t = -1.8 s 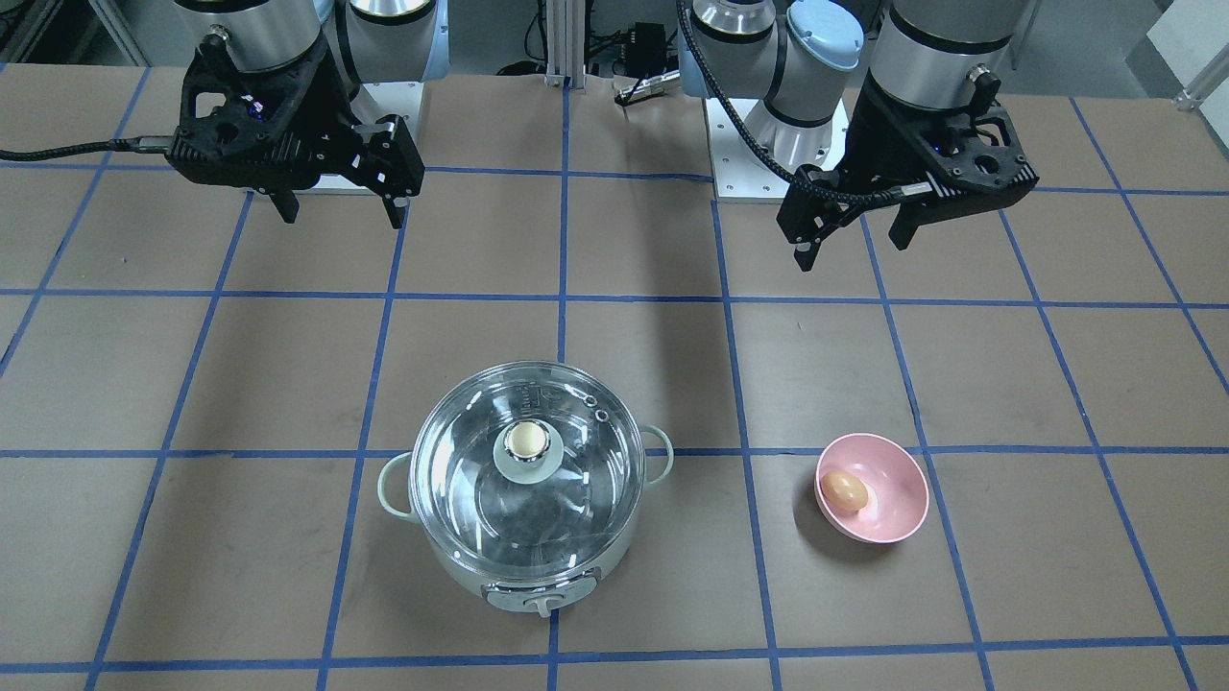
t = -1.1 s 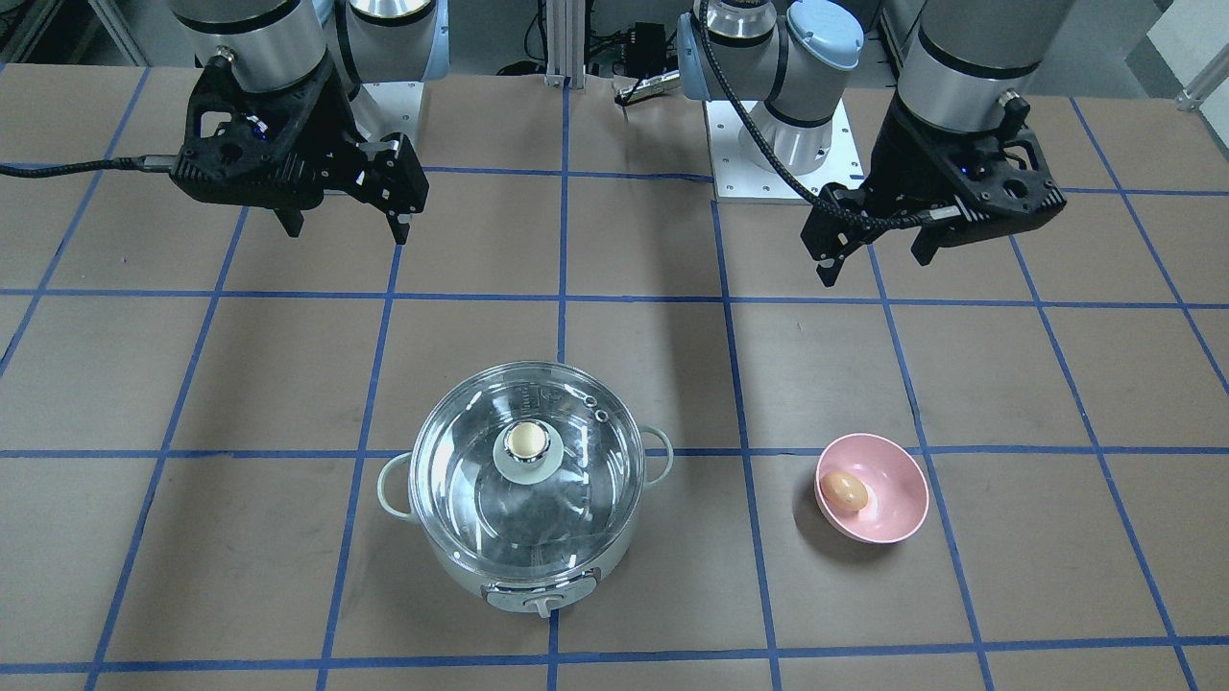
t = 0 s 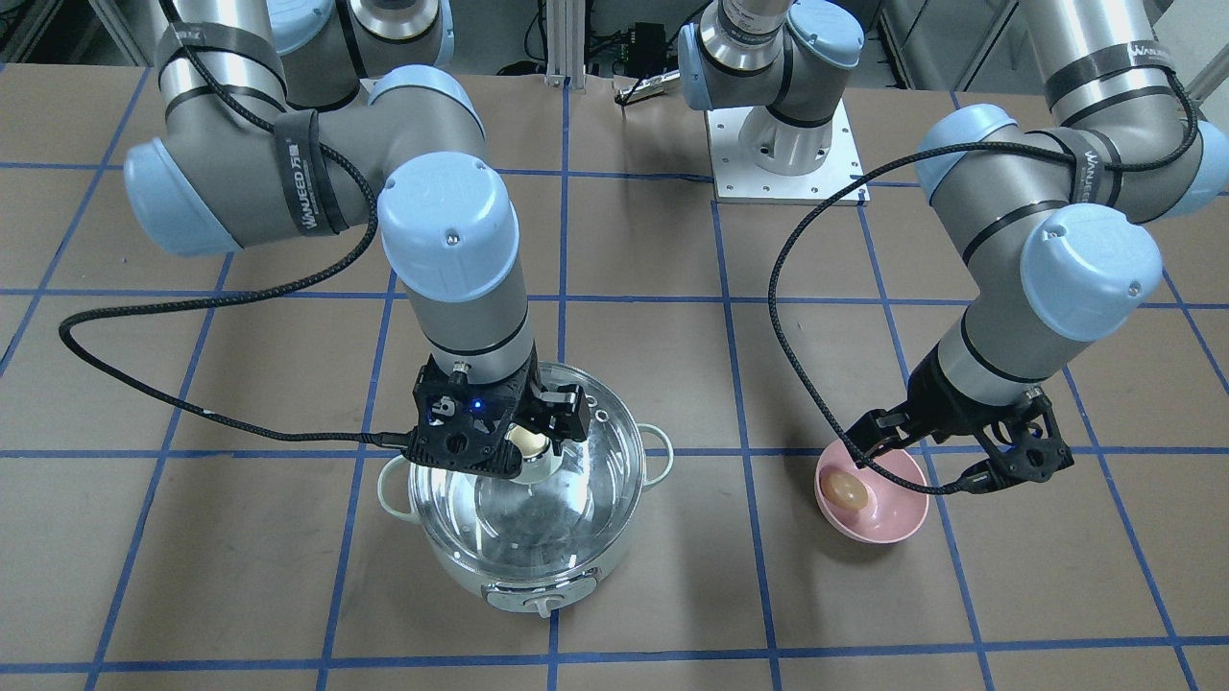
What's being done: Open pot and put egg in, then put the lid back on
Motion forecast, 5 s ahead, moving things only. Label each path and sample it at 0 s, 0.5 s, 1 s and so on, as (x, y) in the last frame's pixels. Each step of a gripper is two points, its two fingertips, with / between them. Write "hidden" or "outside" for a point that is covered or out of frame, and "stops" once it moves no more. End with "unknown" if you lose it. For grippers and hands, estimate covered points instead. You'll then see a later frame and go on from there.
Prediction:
glass pot lid with knob: (526, 466) (526, 466) (526, 466) (481, 421) (387, 325) (293, 230) (284, 195) (278, 169) stops
robot's left gripper: (928, 437)/(857, 459) (914, 449)/(846, 472) (912, 463)/(843, 482) (910, 476)/(841, 488) (903, 479)/(835, 483) (901, 480)/(833, 482) (908, 474)/(841, 485) (899, 473)/(837, 494) (891, 473)/(831, 496) (883, 474)/(826, 498) (873, 480)/(833, 497)
robot's right gripper: (554, 452)/(469, 438) (560, 470)/(479, 458) (549, 470)/(495, 462) (543, 464)/(497, 458) (473, 384)/(422, 378) (314, 221)/(259, 216) (299, 162)/(245, 157) stops

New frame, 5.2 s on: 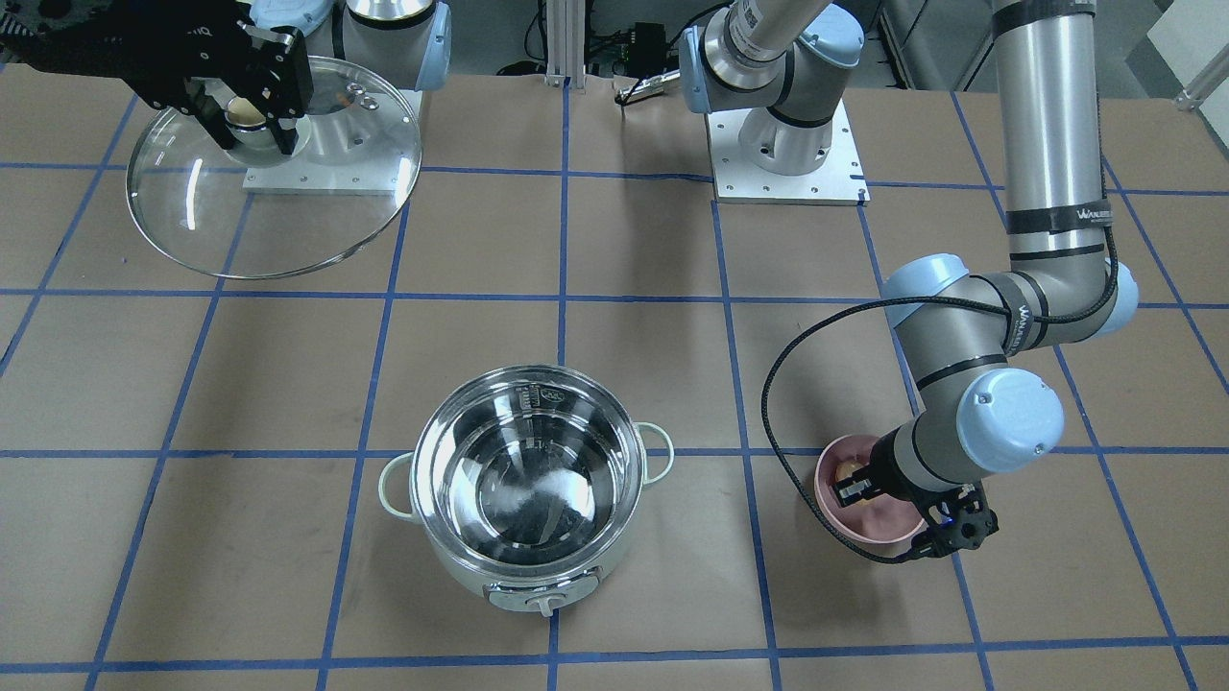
glass pot lid with knob: (275, 167) (275, 167) (274, 167) (273, 166) (273, 164) (273, 163) (273, 161) (272, 161) (271, 161) (289, 186) (386, 317)
brown egg: (855, 482) (858, 482) (861, 467) (863, 436) (809, 429) (693, 446) (577, 464) (561, 469) (557, 470) (557, 474) (576, 493)
robot's left gripper: (869, 482)/(838, 496) (871, 484)/(842, 497) (892, 479)/(862, 492) (916, 426)/(879, 438) (822, 410)/(778, 418) (681, 434)/(634, 438) (596, 453)/(553, 453) (577, 459)/(538, 459) (566, 450)/(521, 447) (623, 392)/(542, 388) (819, 302)/(734, 315)
robot's right gripper: (295, 157)/(240, 152) (295, 157)/(240, 152) (296, 156)/(241, 152) (295, 156)/(240, 151) (294, 153)/(240, 148) (295, 152)/(240, 147) (295, 152)/(240, 147) (292, 151)/(237, 146) (292, 150)/(237, 145) (293, 153)/(238, 148) (321, 228)/(267, 224)

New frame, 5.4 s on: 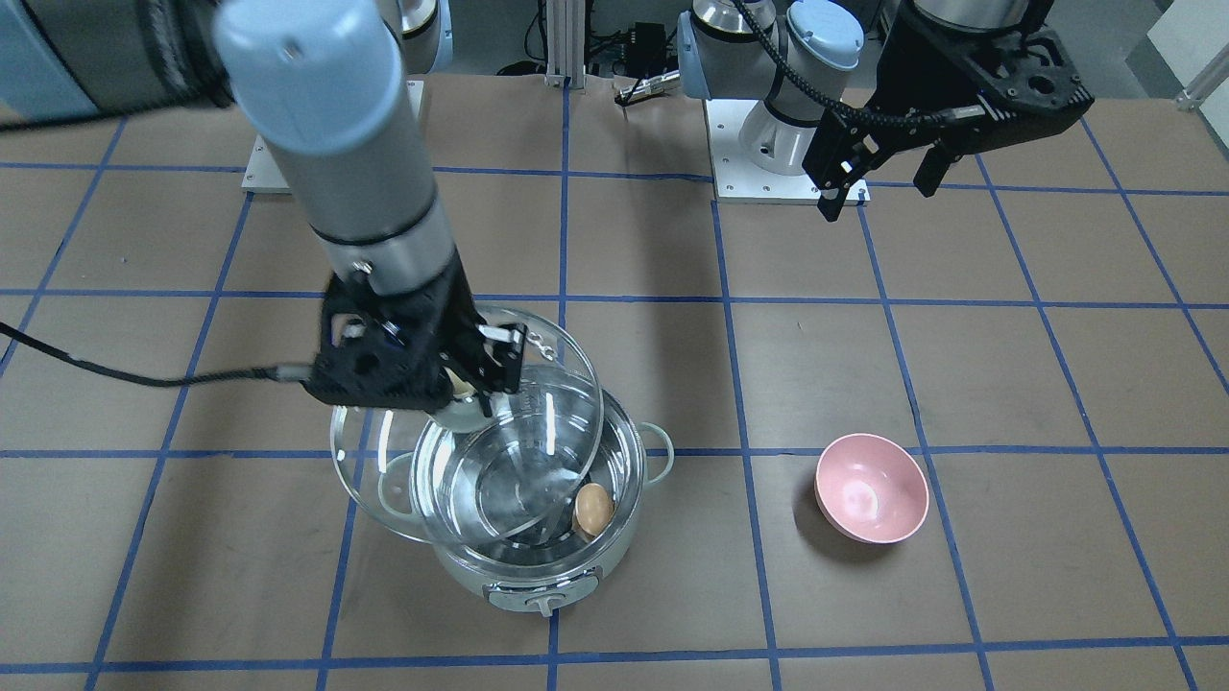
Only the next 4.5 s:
glass pot lid with knob: (467, 426) (506, 458) (526, 473) stops
robot's right gripper: (483, 410)/(431, 406) (552, 473)/(504, 469) (549, 473)/(502, 470) (548, 470)/(502, 467) (548, 468)/(503, 464) (549, 467)/(503, 464) (548, 465)/(503, 462) (562, 462)/(488, 457) (541, 398)/(447, 392) (399, 261)/(302, 250)

